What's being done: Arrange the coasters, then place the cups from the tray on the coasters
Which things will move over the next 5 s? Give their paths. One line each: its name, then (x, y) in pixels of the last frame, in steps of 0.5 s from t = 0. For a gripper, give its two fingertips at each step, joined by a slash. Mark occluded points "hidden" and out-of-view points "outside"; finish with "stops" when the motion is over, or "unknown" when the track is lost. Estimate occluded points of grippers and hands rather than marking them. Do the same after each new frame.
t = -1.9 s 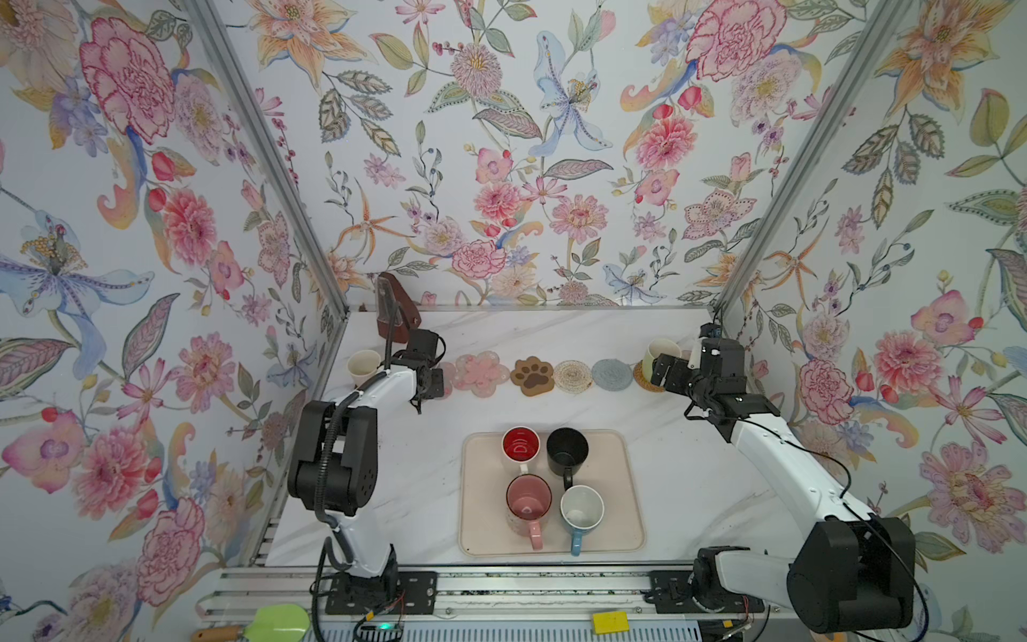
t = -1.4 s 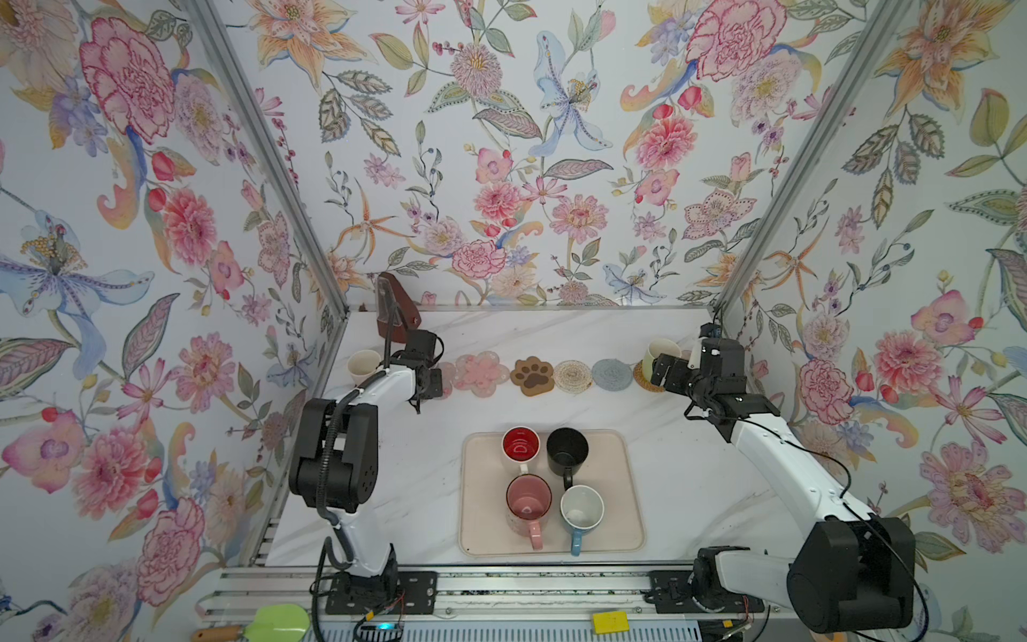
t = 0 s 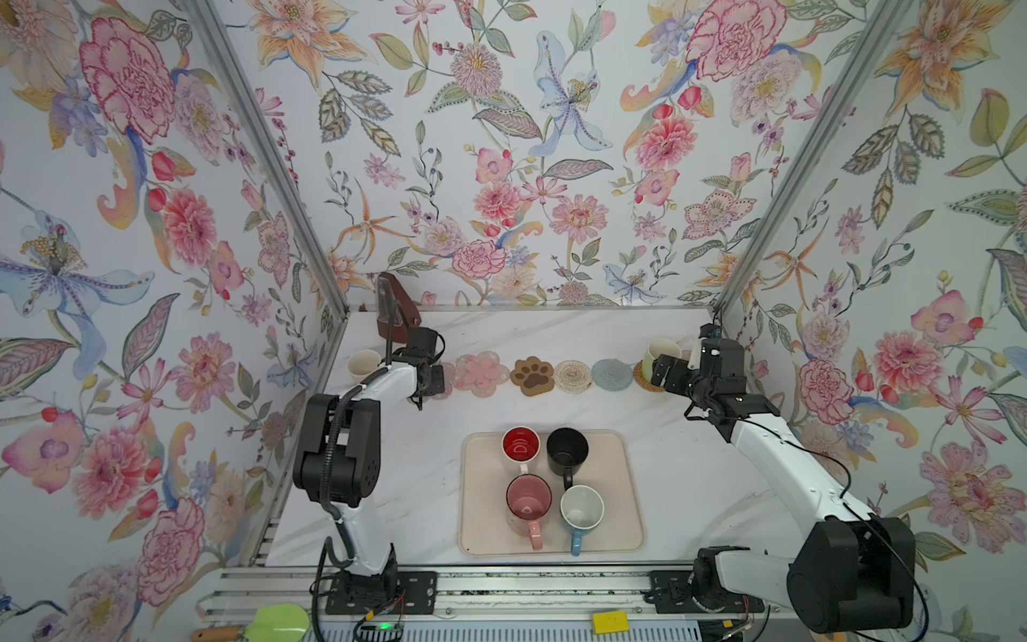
left gripper: (417, 384)/(440, 382) (415, 370)/(436, 367) (412, 366)/(431, 361) (404, 393)/(424, 388) stops
right gripper: (655, 361)/(672, 361) (655, 361)/(672, 361) (655, 361)/(672, 361) (650, 364)/(668, 364) (626, 388)/(646, 389) (597, 451)/(618, 451) (580, 508)/(603, 508) (569, 539)/(592, 539) (569, 544)/(587, 544) stops

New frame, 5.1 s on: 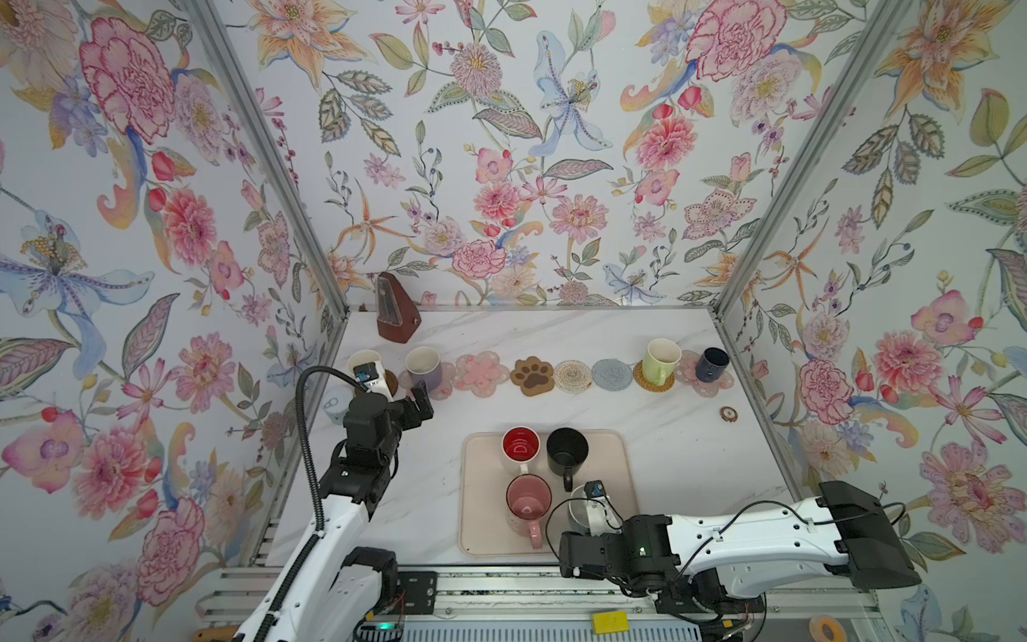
light blue mug: (587, 512) (613, 490) (622, 416) (620, 376) (621, 365) stops
right gripper: (575, 546)/(583, 546) (602, 520)/(610, 522) (615, 440)/(623, 440) (615, 397)/(623, 397) (618, 384)/(626, 384) (616, 378)/(624, 378) (617, 377)/(625, 377) (617, 376)/(626, 376) (615, 376)/(627, 376) (610, 368)/(631, 369) (626, 369)/(645, 369)

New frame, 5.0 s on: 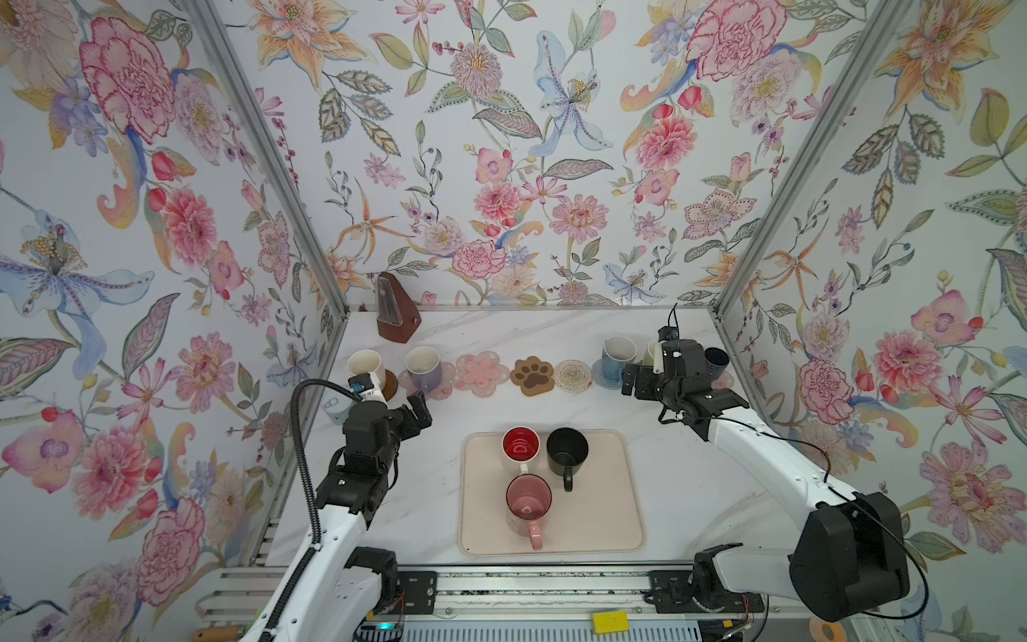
pink mug: (530, 502) (530, 502) (530, 502) (530, 502) (530, 502) (530, 502) (530, 502) (524, 502) (510, 499) (475, 473) (457, 417)
left gripper: (398, 401)/(417, 395) (427, 417)/(448, 414) (479, 453)/(501, 452) (511, 495)/(532, 493) (522, 526)/(547, 525) (528, 536)/(548, 536) (532, 536)/(542, 536) (529, 536)/(537, 536) (515, 533)/(523, 533) (479, 506)/(487, 506) (460, 445)/(468, 445)

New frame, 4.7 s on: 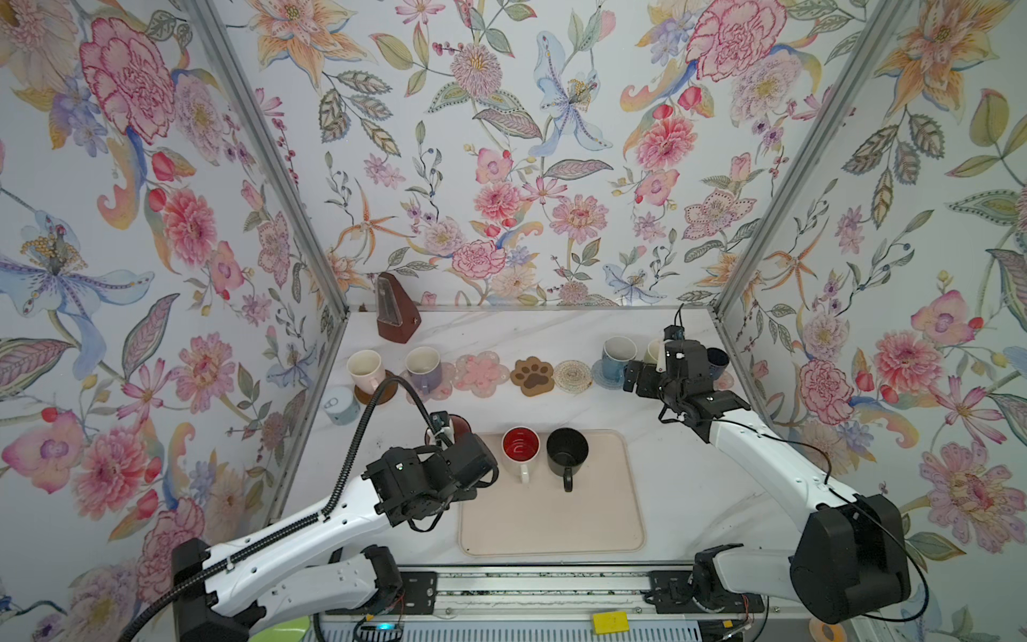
pink mug: (451, 443) (463, 395) (478, 367) (484, 353) (481, 354) stops
left gripper: (456, 473)/(464, 473) (464, 419)/(472, 419) (476, 390)/(484, 390) (481, 377)/(489, 377) (479, 377)/(487, 377) (477, 376)/(485, 376) (478, 374)/(486, 374) (477, 375)/(485, 375) (476, 375)/(486, 375) (474, 374)/(491, 374) (467, 374)/(489, 373)

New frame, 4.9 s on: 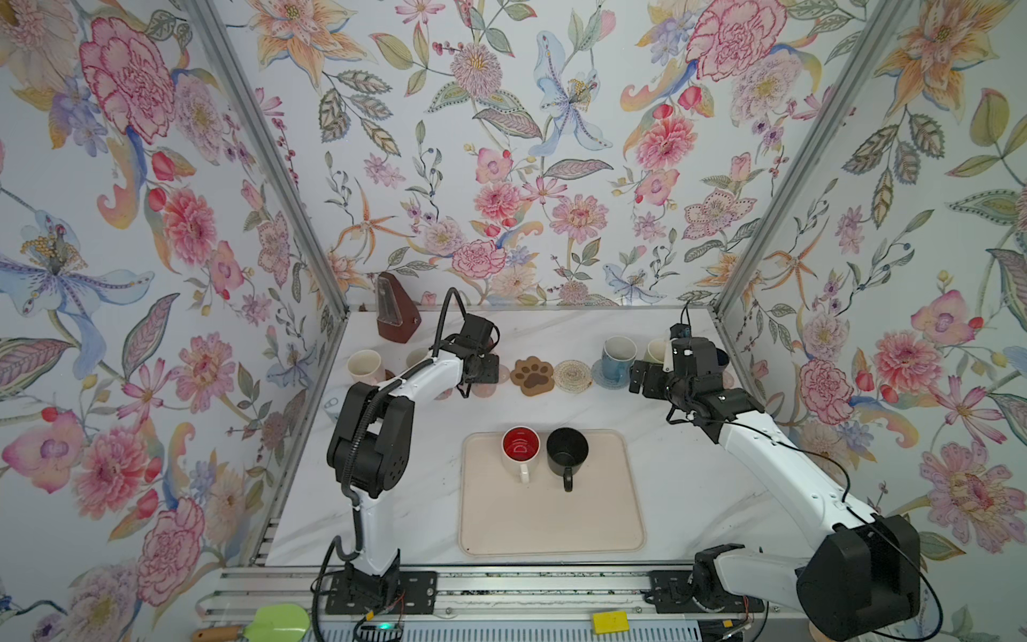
black mug: (566, 454) (566, 454) (566, 454) (566, 454) (566, 454) (566, 454) (566, 454) (573, 440) (584, 416) (586, 381) (582, 369)
left gripper: (472, 372)/(494, 372) (453, 379)/(473, 376) (439, 384)/(458, 379) (434, 383)/(453, 378) (430, 383)/(449, 378) (428, 386)/(448, 381) (428, 387)/(448, 382) (427, 388)/(447, 383) (426, 391)/(445, 385) stops
right gripper: (634, 364)/(653, 364) (631, 366)/(650, 366) (614, 388)/(633, 388) (585, 431)/(606, 432) (570, 463)/(591, 464) (562, 480)/(582, 480) (564, 482)/(576, 482) (571, 469)/(579, 469) (582, 445)/(590, 445) (583, 406)/(591, 406) (580, 390)/(588, 390)

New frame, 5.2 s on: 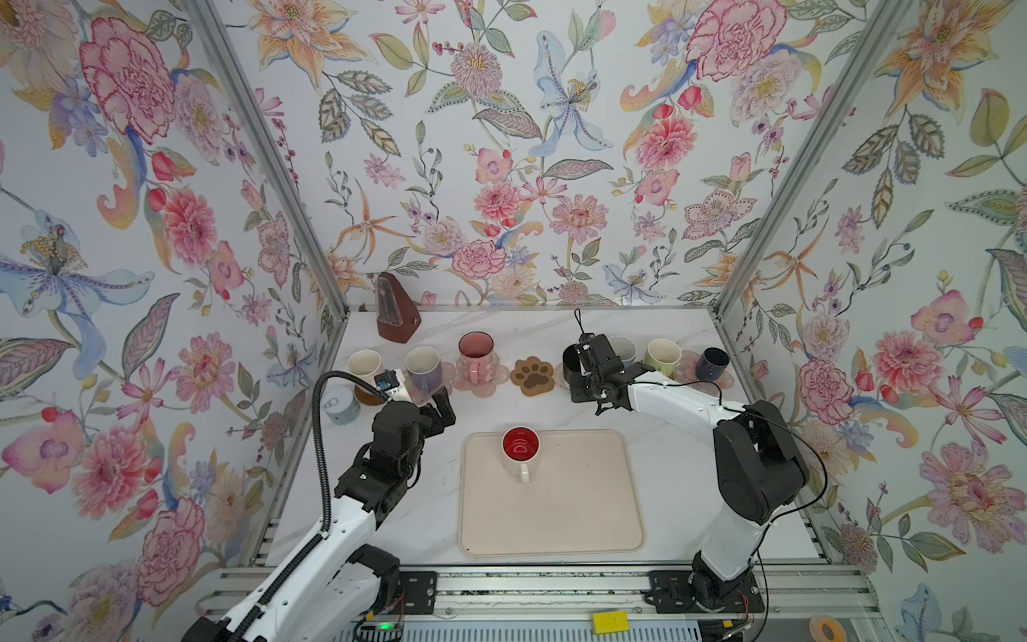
left gripper: (420, 396)/(440, 390) (420, 396)/(440, 390) (420, 396)/(440, 390) (420, 396)/(440, 390) (420, 396)/(440, 390) (420, 396)/(440, 390) (422, 399)/(441, 393) (433, 415)/(453, 411) (470, 442)/(492, 440) (496, 461)/(519, 459) (513, 473)/(536, 472)
right gripper: (579, 387)/(587, 387) (581, 378)/(589, 378) (579, 379)/(587, 379) (578, 372)/(591, 372) (577, 365)/(594, 366) (576, 358)/(597, 360) (603, 365)/(622, 367) (608, 364)/(627, 366) (609, 364)/(628, 365) (611, 368)/(631, 370) (613, 371)/(632, 372)

